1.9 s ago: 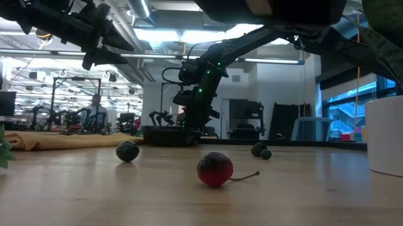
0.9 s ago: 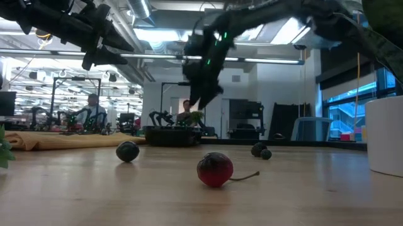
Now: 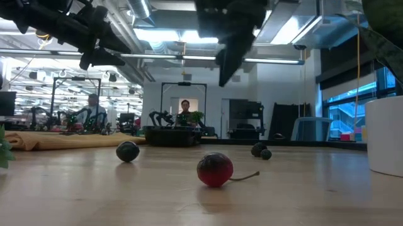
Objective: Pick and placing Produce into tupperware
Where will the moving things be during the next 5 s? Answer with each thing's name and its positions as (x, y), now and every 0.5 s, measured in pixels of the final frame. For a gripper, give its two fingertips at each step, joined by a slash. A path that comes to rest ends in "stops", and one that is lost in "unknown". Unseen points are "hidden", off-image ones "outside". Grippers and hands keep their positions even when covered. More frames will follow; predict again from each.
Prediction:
dark round berry: (259, 150) (259, 150) (259, 150) (258, 150) (257, 150) (256, 149) (207, 86) (172, 69) (167, 101) (171, 120) (172, 123)
robot's right gripper: (226, 74)/(221, 86) (260, 129)/(249, 131) (261, 147)/(251, 147) (259, 155)/(250, 152) (260, 167)/(253, 163) (261, 166)/(257, 164) (202, 94)/(201, 95) (162, 60)/(165, 62) (163, 112)/(167, 112) (171, 127)/(175, 128) (171, 127)/(176, 128)

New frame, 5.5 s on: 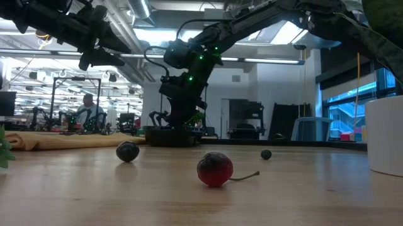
small blueberry: (266, 154) (266, 154) (266, 154) (266, 154) (266, 154) (266, 154) (266, 154) (266, 154) (266, 154) (265, 154) (250, 139)
robot's right gripper: (171, 127)/(176, 128) (171, 127)/(176, 128) (170, 127)/(177, 128) (196, 98)/(199, 101) (218, 64)/(216, 71) (244, 99)/(237, 102) (275, 137)/(256, 135) (267, 146)/(252, 143) (272, 162)/(257, 157) (275, 171)/(265, 168) (266, 163)/(262, 162)

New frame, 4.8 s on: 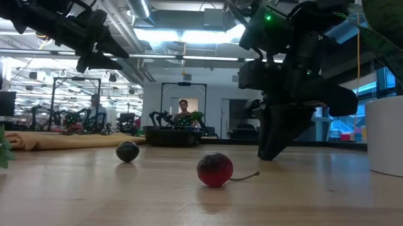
small blueberry: (264, 154) (227, 115) (190, 76) (173, 85) hidden hidden hidden hidden hidden hidden hidden
robot's right gripper: (272, 170)/(268, 169) (234, 128)/(233, 128) (183, 63)/(184, 64) (166, 86)/(168, 86) (174, 125)/(175, 125) (175, 130)/(177, 130) (175, 130)/(177, 130) (174, 130)/(177, 130) (173, 121)/(178, 121) (154, 74)/(157, 79) (146, 85)/(149, 92)

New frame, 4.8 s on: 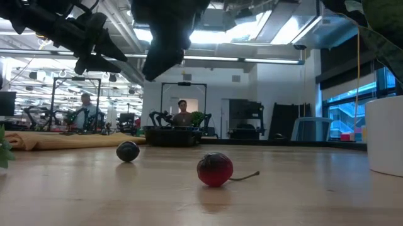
dark oval grape: (127, 151) (127, 151) (128, 151) (130, 151) (131, 149) (137, 119) (157, 79) (179, 91) (181, 114) hidden hidden
robot's left gripper: (121, 72)/(127, 62) (116, 79)/(123, 69) (109, 87)/(116, 79) stops
robot's right gripper: (146, 74)/(147, 80) (119, 98)/(125, 105) (121, 147)/(132, 146) (121, 158)/(133, 156) (125, 160)/(133, 159) (133, 131)/(139, 131) (151, 70)/(156, 72) (178, 92)/(183, 94) (179, 121)/(184, 122) (184, 132)/(190, 133) (183, 132)/(190, 133)

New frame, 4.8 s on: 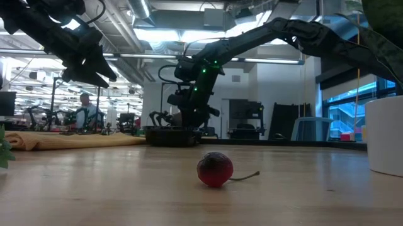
red cherry with stem: (215, 169) (215, 169) (215, 169) (215, 169) (215, 169) (215, 169) (215, 169) (215, 169) (213, 169) (209, 167) (201, 138)
robot's left gripper: (108, 87)/(115, 80) (108, 87)/(115, 80) (114, 81)/(121, 73) (118, 76)/(125, 66) (117, 77)/(124, 68) (112, 84)/(118, 76) stops
robot's right gripper: (184, 132)/(190, 133) (183, 124)/(191, 126) (192, 49)/(197, 54) outside outside (219, 77)/(209, 87) (221, 78)/(194, 100) (230, 166)/(200, 156) (225, 197)/(204, 181) (216, 191)/(208, 184) (208, 178)/(205, 175)

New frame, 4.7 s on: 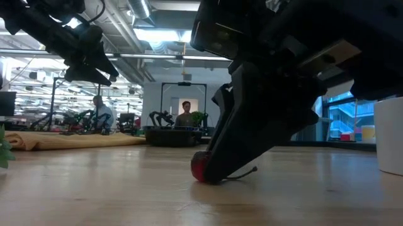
red cherry with stem: (208, 167) (197, 118) (186, 69) (181, 38) (193, 75) (192, 112) hidden hidden hidden hidden hidden
robot's left gripper: (111, 85)/(118, 77) (110, 86)/(117, 78) (107, 89)/(114, 81) (107, 89)/(114, 81) (108, 87)/(114, 82) (108, 87)/(114, 82) (108, 87)/(114, 82) (108, 87)/(114, 82) (108, 87)/(114, 82) (108, 87)/(114, 82) (129, 59)/(128, 48)
robot's right gripper: (215, 190)/(209, 185) (197, 134)/(196, 135) (163, 39)/(164, 43) (178, 39)/(180, 42) (189, 79)/(192, 81) (189, 112)/(192, 113) (193, 128)/(196, 129) (191, 128)/(194, 129) (187, 127)/(193, 129) (185, 92)/(191, 96) (205, 20)/(209, 27)

